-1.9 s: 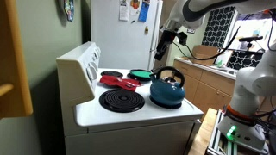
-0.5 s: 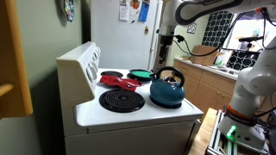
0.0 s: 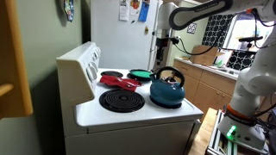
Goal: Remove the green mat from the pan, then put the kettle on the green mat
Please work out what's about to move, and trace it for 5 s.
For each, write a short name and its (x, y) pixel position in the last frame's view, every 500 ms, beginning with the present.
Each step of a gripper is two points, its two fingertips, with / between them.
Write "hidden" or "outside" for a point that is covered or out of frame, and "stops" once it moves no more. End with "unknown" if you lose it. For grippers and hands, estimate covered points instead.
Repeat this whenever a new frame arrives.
gripper: (161, 61)/(159, 65) (163, 57)/(162, 64) (161, 56)/(159, 64) (155, 56)/(153, 64) (146, 62)/(144, 70) (144, 63)/(143, 71) (143, 69)/(142, 77) (143, 71)/(142, 79) (143, 75)/(142, 79) (143, 77)/(143, 78) (144, 76)/(144, 76)

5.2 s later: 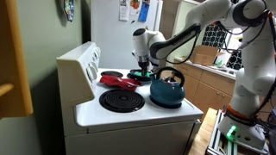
green mat: (144, 74) (151, 77) (152, 79) (152, 82) (153, 83) stops
gripper: (145, 76)/(145, 77) (150, 78)/(150, 79) (151, 82)/(151, 82) (154, 84)/(153, 84) (154, 84)/(154, 84) (155, 80)/(154, 83) (155, 71)/(152, 78) (155, 67)/(150, 75) (150, 67)/(143, 73) (148, 65)/(138, 70) (159, 66)/(148, 72)

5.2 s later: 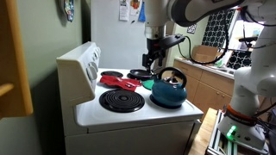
gripper: (159, 66)/(149, 72) (159, 66)/(149, 72) (169, 62)/(159, 70) (178, 62)/(169, 70) (176, 61)/(167, 69) (177, 63)/(169, 71) (177, 63)/(169, 71) (176, 63)/(168, 71) (171, 66)/(164, 73) (171, 68)/(164, 75) (171, 68)/(164, 75)

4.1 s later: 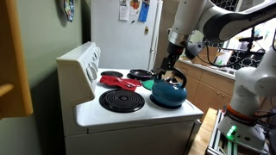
teal kettle with black handle: (169, 89) (169, 89) (169, 89) (169, 89) (169, 89) (169, 89) (169, 89) (168, 88) (167, 88) (166, 86) (165, 83)
gripper: (171, 66)/(163, 73) (171, 68)/(164, 75) (171, 69)/(163, 75) (171, 71)/(163, 75) (175, 72)/(167, 76) (172, 73)/(166, 75) (170, 74)/(167, 75) (167, 74)/(167, 74) (167, 74)/(166, 74) (167, 73)/(166, 73) (167, 71)/(166, 71)

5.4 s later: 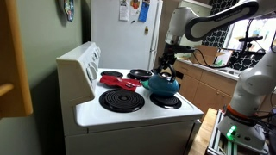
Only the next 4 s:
teal kettle with black handle: (163, 82) (162, 80) (160, 78) (158, 79) stops
gripper: (164, 70)/(164, 70) (164, 67)/(164, 67) (163, 67)/(162, 67) (162, 66)/(161, 66) (159, 67)/(158, 67) (160, 66)/(156, 66) (164, 63)/(154, 61) (173, 58)/(161, 59) (177, 57)/(166, 58)

